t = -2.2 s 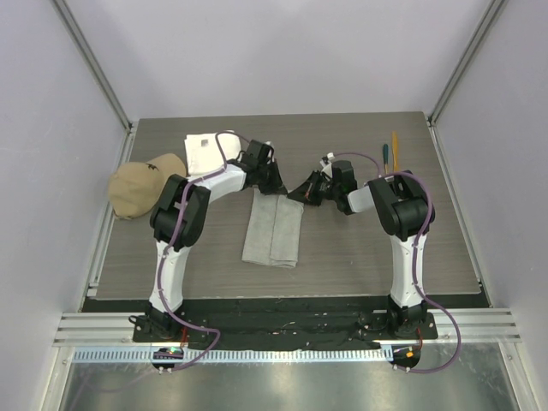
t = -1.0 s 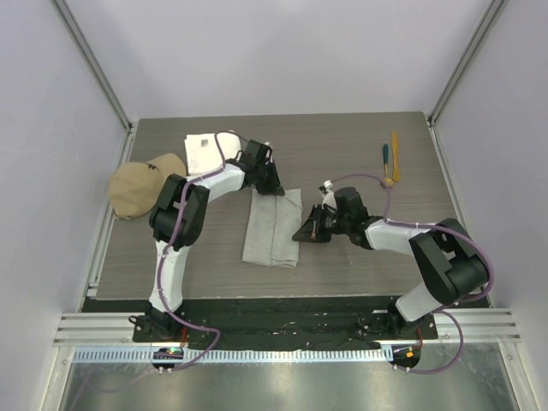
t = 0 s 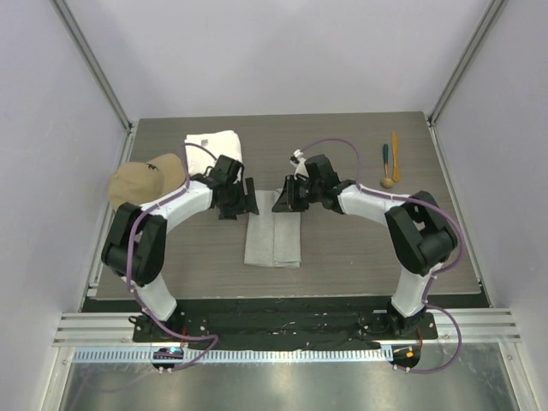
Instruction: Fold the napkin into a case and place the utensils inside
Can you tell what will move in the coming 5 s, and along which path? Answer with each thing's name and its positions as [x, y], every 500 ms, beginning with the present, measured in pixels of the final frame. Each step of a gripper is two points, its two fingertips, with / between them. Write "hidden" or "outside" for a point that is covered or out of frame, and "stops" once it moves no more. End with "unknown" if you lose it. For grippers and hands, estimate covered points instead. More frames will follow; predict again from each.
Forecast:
robot's left gripper: [237, 217]/[258, 212] [251, 218]/[265, 213] [260, 219]/[260, 219] [277, 213]/[278, 213] [266, 217]/[267, 217] [242, 203]/[254, 198] [246, 203]/[259, 201] [247, 204]/[260, 201] [255, 199]/[259, 198] [258, 197]/[258, 197] [263, 202]/[263, 202]
robot's right gripper: [273, 210]/[275, 211] [278, 223]/[279, 223] [276, 222]/[277, 222] [274, 222]/[274, 222] [276, 222]/[277, 223] [278, 224]/[278, 224] [279, 225]/[279, 225] [278, 225]/[278, 225] [277, 224]/[277, 224] [276, 223]/[276, 223] [286, 203]/[286, 203]

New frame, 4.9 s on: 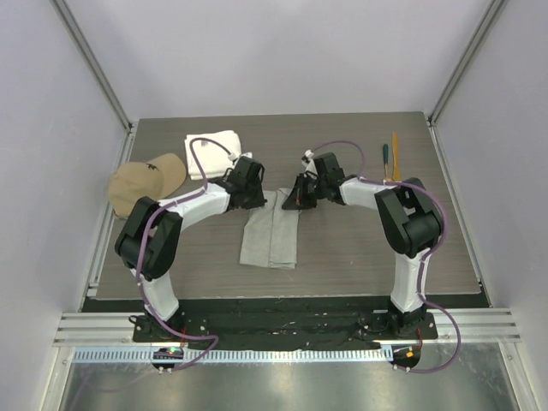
robot's left gripper: [262, 203]/[262, 203] [267, 194]/[268, 194] [260, 202]/[267, 201] [236, 197]/[251, 191] [239, 231]/[251, 226] [250, 244]/[257, 240] [247, 257]/[262, 250] [233, 222]/[237, 218] [242, 216]/[243, 215] [213, 199]/[226, 190] [170, 213]/[184, 197]
robot's right gripper: [284, 208]/[284, 208] [283, 203]/[283, 203] [281, 208]/[281, 208] [280, 204]/[280, 204] [279, 213]/[279, 213] [284, 239]/[284, 239] [296, 235]/[296, 235] [267, 221]/[269, 221] [268, 255]/[268, 255] [262, 231]/[274, 226] [240, 226]/[254, 215]

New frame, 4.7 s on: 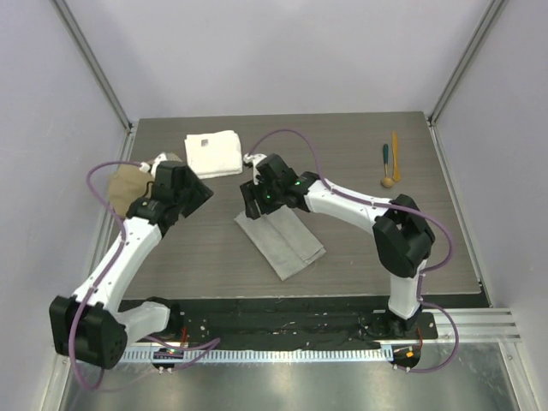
robot's left gripper: [198, 202]/[210, 191] [170, 214]/[184, 199] [174, 220]/[188, 205] [181, 222]/[195, 208] [207, 230]/[224, 214] [226, 222]/[236, 209] [237, 219]/[242, 209] [240, 219]/[241, 217] [239, 220]/[240, 217] [239, 219]/[239, 219] [236, 219]/[236, 219]
robot's right gripper: [247, 215]/[262, 208] [242, 229]/[255, 218] [241, 228]/[251, 218] [246, 222]/[248, 220] [246, 221]/[246, 221] [247, 224]/[247, 224] [246, 225]/[246, 225] [246, 225]/[246, 225] [246, 225]/[246, 225] [248, 223]/[258, 221] [268, 212]/[268, 212]

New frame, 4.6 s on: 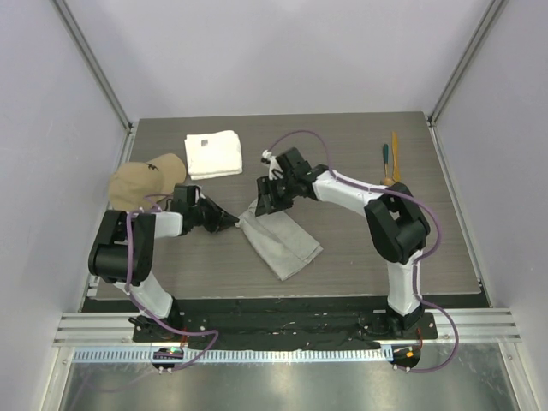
grey cloth napkin: [279, 240] [277, 240] [275, 240] [272, 241] [271, 241] [271, 241] [271, 239] [271, 237] [270, 236] [264, 237] [262, 239]
robot's left gripper: [238, 221]/[238, 220] [236, 218]/[236, 218] [245, 209]/[246, 209] [237, 216]/[237, 216] [231, 222]/[231, 221] [232, 221]/[232, 221] [239, 211]/[239, 211] [244, 206]/[244, 205] [243, 205]/[243, 205] [248, 202]/[248, 202] [248, 203]/[248, 203]
robot's right gripper: [257, 214]/[267, 212] [268, 218]/[268, 218] [258, 223]/[258, 223] [260, 222]/[260, 222] [251, 204]/[251, 204] [247, 214]/[247, 214] [244, 216]/[244, 216] [244, 215]/[244, 215] [254, 214]/[254, 214] [246, 225]/[246, 225] [262, 221]/[262, 221]

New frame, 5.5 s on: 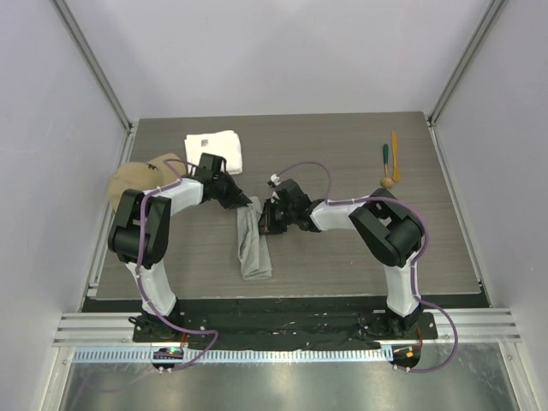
robot's right gripper: [255, 233]/[255, 233] [264, 216]/[264, 216] [262, 209]/[266, 207] [254, 214]/[261, 208] [259, 209]/[260, 208] [257, 206]/[257, 206] [256, 208]/[263, 205] [254, 204]/[260, 202] [255, 202]/[256, 201] stops

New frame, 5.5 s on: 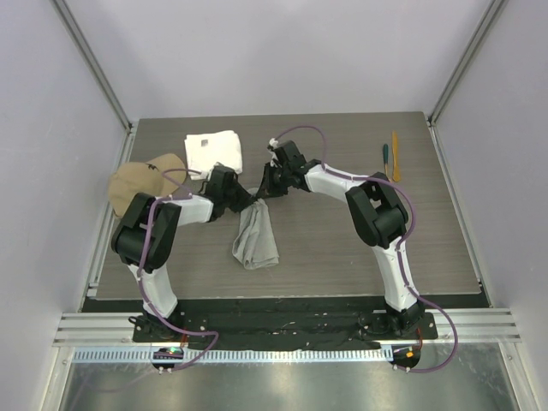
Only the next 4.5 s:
robot's left gripper: [254, 199]/[254, 199] [254, 197]/[256, 194] [252, 196]/[259, 188] [252, 197]/[259, 188] [256, 195]/[261, 188] [261, 192]/[261, 192] [261, 194]/[261, 194] [261, 197]/[261, 197] stops
robot's right gripper: [257, 198]/[257, 198] [259, 195]/[259, 195] [261, 189]/[261, 189] [260, 189]/[260, 189] [262, 189]/[262, 189] [265, 201]/[265, 201] [265, 201]/[265, 201] [266, 199]/[266, 199] [268, 203]/[273, 204] [266, 205]/[276, 201]

